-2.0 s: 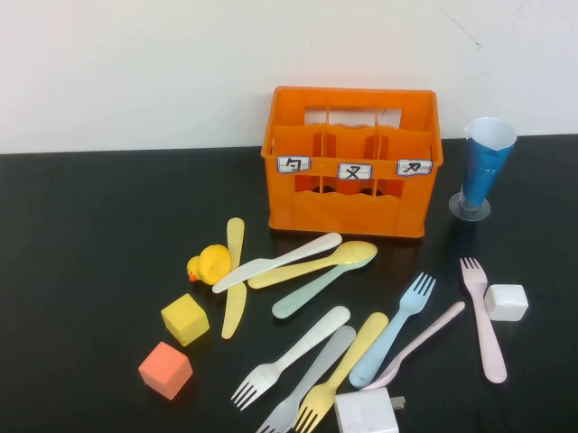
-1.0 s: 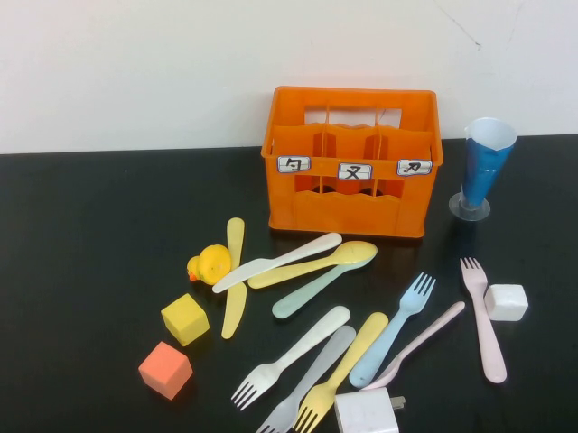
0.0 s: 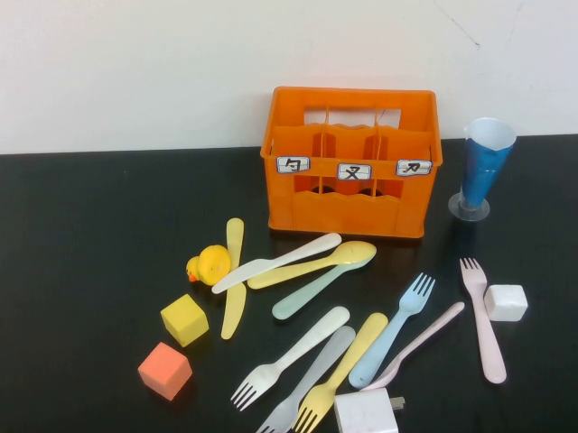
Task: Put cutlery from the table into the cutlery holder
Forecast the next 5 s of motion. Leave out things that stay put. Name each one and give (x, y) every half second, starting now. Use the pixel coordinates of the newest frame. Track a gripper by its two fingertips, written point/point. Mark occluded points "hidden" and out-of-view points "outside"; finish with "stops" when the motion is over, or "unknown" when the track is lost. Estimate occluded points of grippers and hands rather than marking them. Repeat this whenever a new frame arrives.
robot's left gripper: outside outside outside outside outside outside outside (76, 365)/(76, 365) (192, 242)/(192, 242) (297, 304)/(297, 304) (270, 364)/(282, 375)

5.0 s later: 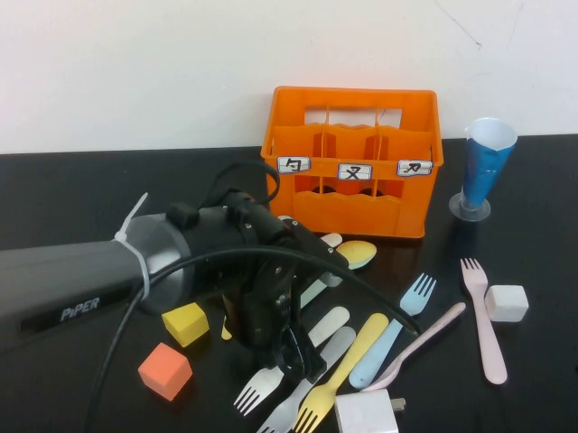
white plastic fork: (291, 361) (291, 363) (291, 363) (291, 363) (293, 359) (317, 266) (349, 105) (343, 13) (353, 61) (354, 106) (357, 128)
robot's left gripper: (270, 364)/(282, 375) (280, 346)/(303, 364) (301, 360)/(324, 379) (295, 364)/(316, 383) (307, 370)/(315, 377) (319, 313)/(328, 319) (397, 81)/(410, 86) (379, 8)/(391, 8) (377, 68)/(388, 68) (375, 118)/(387, 118) (369, 105)/(395, 110)

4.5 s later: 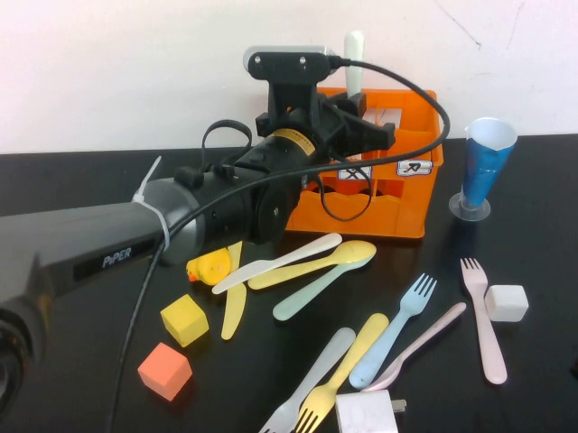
white plastic fork: (354, 106) (357, 128) (360, 150) (361, 159) stops
pink plastic spoon: (412, 348) (412, 348) (412, 348) (412, 348) (412, 348) (412, 348) (412, 348) (412, 348) (412, 348) (412, 345) (428, 348)
gray plastic fork: (307, 385) (307, 385) (307, 385) (307, 385) (307, 385) (307, 385) (307, 385) (307, 385) (307, 385) (302, 383) (295, 381)
yellow plastic fork: (340, 373) (340, 373) (340, 373) (340, 373) (340, 373) (340, 373) (340, 373) (340, 373) (340, 373) (335, 370) (328, 364)
blue plastic fork: (392, 331) (392, 331) (392, 331) (392, 331) (392, 331) (392, 331) (392, 331) (392, 331) (392, 331) (387, 327) (380, 320)
robot's left gripper: (375, 118)/(387, 118) (369, 105)/(395, 110) (324, 180)/(325, 180) (274, 322)/(274, 322) (206, 394)/(207, 394) (132, 428)/(132, 429) (134, 421)/(134, 422) (134, 421)/(134, 422) (133, 428)/(133, 428) (129, 431)/(130, 431) outside
robot's right gripper: outside outside outside (557, 377)/(557, 377) (489, 291)/(489, 291) (446, 369)/(446, 366) (423, 379)/(413, 342) (382, 360)/(415, 348) (396, 324)/(436, 329) (390, 341)/(429, 348) (420, 338)/(454, 333)

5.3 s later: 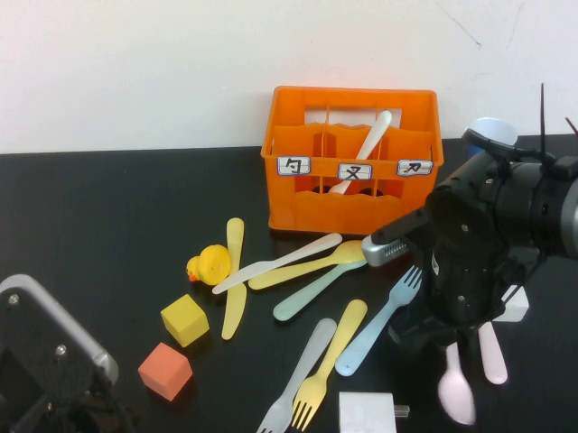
pink plastic spoon: (452, 359) (447, 298) (436, 240) (397, 192) (359, 143) (337, 122) (338, 143) (340, 164) (341, 177) stops
robot's left gripper: outside (143, 411)/(143, 411) (147, 400)/(147, 401) (155, 380)/(155, 380) (150, 376)/(150, 376) (149, 375)/(149, 375) (111, 285)/(111, 285) (63, 286)/(64, 287) outside (30, 395)/(30, 395) (21, 394)/(21, 394)
robot's right gripper: (437, 349)/(461, 336) (443, 345)/(448, 342) (403, 165)/(409, 162) (315, 36)/(321, 33) (337, 74)/(342, 73) (324, 102)/(348, 90) (462, 38)/(463, 37) outside outside outside outside

